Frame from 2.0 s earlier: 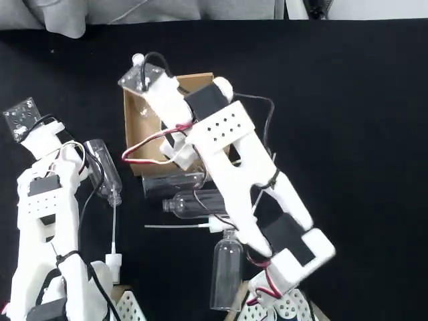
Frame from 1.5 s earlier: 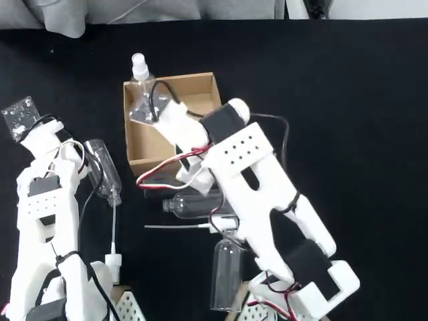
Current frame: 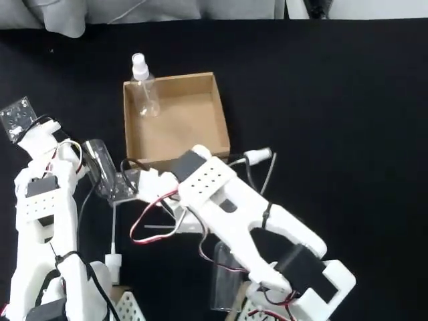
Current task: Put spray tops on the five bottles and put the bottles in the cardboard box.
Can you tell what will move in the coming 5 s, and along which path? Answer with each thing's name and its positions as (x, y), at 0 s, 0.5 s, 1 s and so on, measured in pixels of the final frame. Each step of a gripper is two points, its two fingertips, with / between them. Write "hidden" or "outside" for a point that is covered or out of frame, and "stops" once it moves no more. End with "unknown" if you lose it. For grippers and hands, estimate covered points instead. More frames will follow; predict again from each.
clear plastic bottle: (200, 203) (200, 203) (200, 206) (200, 209) (201, 207) (202, 205) (209, 191) (242, 177) (270, 164) (299, 151) (318, 147)
white spray top with tube: (199, 225) (199, 225) (200, 230) (200, 235) stops
left gripper: (71, 174)/(80, 167) (71, 174)/(80, 167) (71, 174)/(80, 167) (71, 174)/(80, 167) (71, 174)/(80, 167) (71, 174)/(80, 167) (71, 174)/(80, 167) (73, 174)/(82, 167) (74, 174)/(84, 167) (75, 173)/(84, 166) (94, 157)/(106, 152)
right gripper: (191, 221)/(199, 187) (194, 221)/(199, 188) (196, 222)/(199, 192) (199, 223)/(199, 195) (198, 221)/(202, 194) (197, 218)/(207, 192) (199, 201)/(217, 179) (228, 184)/(251, 167) (252, 166)/(282, 153) (281, 143)/(313, 142) (300, 135)/(332, 141)

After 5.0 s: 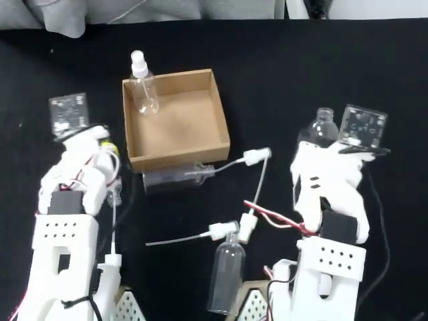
clear plastic bottle: (318, 147) (321, 147) (322, 147) (333, 149) (337, 149) (338, 148) (338, 148) (338, 148) (338, 148) (337, 149) (332, 149)
left gripper: (94, 157)/(106, 152) (147, 175)/(160, 177) (187, 203)/(197, 210) (207, 218)/(219, 231) (216, 220)/(226, 237) (223, 219)/(229, 241) (225, 226)/(229, 240) (225, 226)/(229, 240) (223, 224)/(228, 238) (207, 212)/(217, 224) (195, 194)/(206, 203)
right gripper: (300, 135)/(332, 141) (304, 133)/(336, 141) (304, 133)/(336, 141) (317, 135)/(348, 145) (322, 134)/(352, 146) (323, 132)/(354, 144) (323, 132)/(354, 144) (323, 132)/(354, 144) (323, 132)/(354, 144) (322, 133)/(353, 144) (317, 132)/(348, 142)

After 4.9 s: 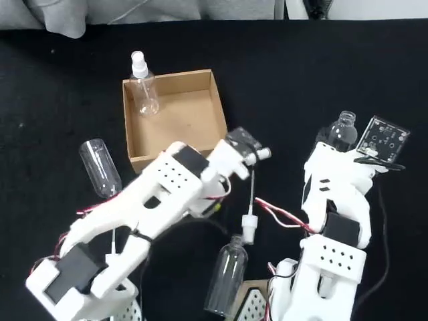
clear plastic bottle: (334, 149) (324, 146) (300, 144) (300, 144) (283, 149) (272, 152) (260, 155) (248, 158) (241, 161) (234, 165) (230, 169)
white spray top with tube: hidden (176, 204) (173, 197) (176, 194) (177, 191) (159, 174) (142, 156) (125, 141) (113, 133) (101, 129) (98, 128)
left gripper: (197, 197)/(208, 207) (185, 179)/(197, 187) (171, 169)/(185, 171) (172, 165)/(187, 166) (173, 160)/(187, 162) (151, 149)/(166, 147) (130, 138)/(146, 131) (108, 127)/(125, 117) (94, 121)/(108, 108) (81, 119)/(90, 105) (74, 121)/(82, 106)
right gripper: (320, 133)/(350, 144) (308, 130)/(340, 137) (283, 129)/(316, 132) (282, 130)/(316, 133) (265, 135)/(301, 135) (254, 139)/(289, 136) (242, 144)/(278, 137) (229, 150)/(265, 140) (221, 157)/(255, 143) (214, 164)/(246, 146) (209, 168)/(240, 149)

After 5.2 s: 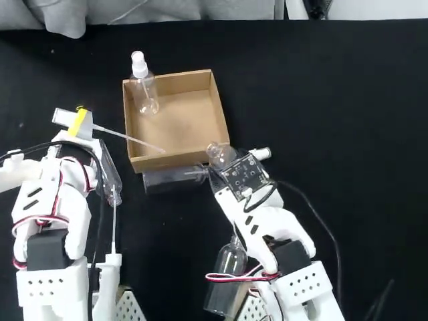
clear plastic bottle: (229, 170) (224, 176) (222, 177) (218, 180) (218, 180) (218, 180) (218, 180) (218, 180) (218, 179) (217, 176) (218, 173)
white spray top with tube: (99, 128) (120, 134) (131, 134) (136, 132) (140, 132) (148, 136) (159, 144) (176, 155) (188, 163) (193, 163) (199, 163)
left gripper: (74, 122)/(82, 107) (95, 125)/(103, 111) (109, 125)/(117, 111) (113, 123)/(123, 109) (118, 123)/(127, 110) (127, 126)/(137, 113) (139, 133)/(150, 121) (155, 140)/(168, 128) (167, 144)/(183, 135) (169, 143)/(192, 138) (168, 145)/(199, 140)
right gripper: (209, 169)/(239, 150) (204, 181)/(232, 156) (202, 182)/(229, 156) (199, 187)/(224, 159) (199, 187)/(224, 159) (199, 187)/(224, 159) (199, 187)/(224, 159) (199, 187)/(224, 159) (198, 186)/(223, 159) (196, 182)/(222, 157) (195, 177)/(223, 154)

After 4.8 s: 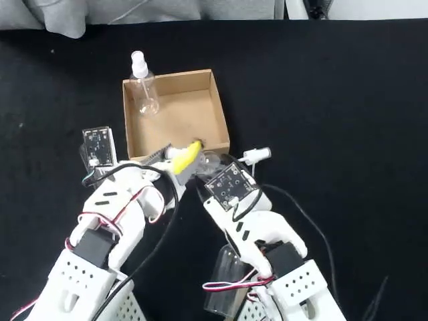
clear plastic bottle: (218, 173) (218, 173) (218, 173) (217, 171) (211, 168) (201, 164) (196, 165) (193, 168) (189, 171) (193, 169) (197, 167)
white spray top with tube: (199, 164) (200, 162) (201, 161) (201, 158) (196, 153) (187, 147) (184, 149) (182, 154) (180, 159) (188, 162) (196, 166)
left gripper: (171, 144)/(199, 141) (165, 146)/(198, 139) (157, 143)/(193, 136) (143, 136)/(177, 129) (125, 132)/(157, 120) (109, 131)/(142, 114) (114, 132)/(145, 118) (123, 133)/(153, 125) (132, 135)/(161, 131) (144, 141)/(173, 140) (156, 147)/(184, 149)
right gripper: (195, 177)/(223, 154) (195, 177)/(223, 154) (195, 177)/(223, 154) (195, 174)/(222, 153) (190, 169)/(218, 149) (179, 164)/(209, 144) (173, 165)/(203, 144) (169, 169)/(198, 146) (164, 172)/(193, 148) (171, 174)/(197, 147) (177, 176)/(201, 146)

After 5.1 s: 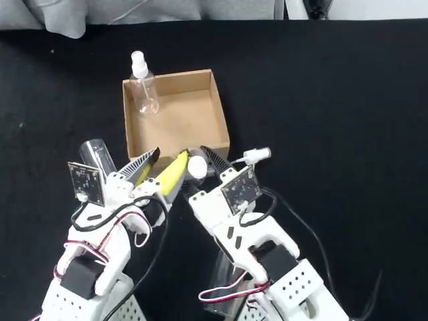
clear plastic bottle: (197, 167) (194, 166) (194, 166) (204, 163) (206, 162) (206, 162) (206, 160) (208, 149) (210, 139) (201, 128) (188, 117)
white spray top with tube: (197, 167) (198, 170) (199, 171) (210, 166) (211, 165) (211, 165) (212, 163) (215, 155) (219, 146) (207, 132) (191, 116)
left gripper: (158, 148)/(187, 150) (152, 146)/(181, 146) (139, 141)/(168, 139) (108, 136)/(139, 129) (78, 144)/(106, 133) (68, 160)/(94, 146) stops
right gripper: (179, 177)/(202, 146) (176, 176)/(201, 148) (175, 174)/(204, 153) (186, 167)/(217, 149) (189, 167)/(219, 148) (189, 167)/(219, 148) (189, 165)/(219, 146) (191, 155)/(223, 136) (193, 146)/(227, 126) (182, 135)/(218, 114) (169, 123)/(204, 102)

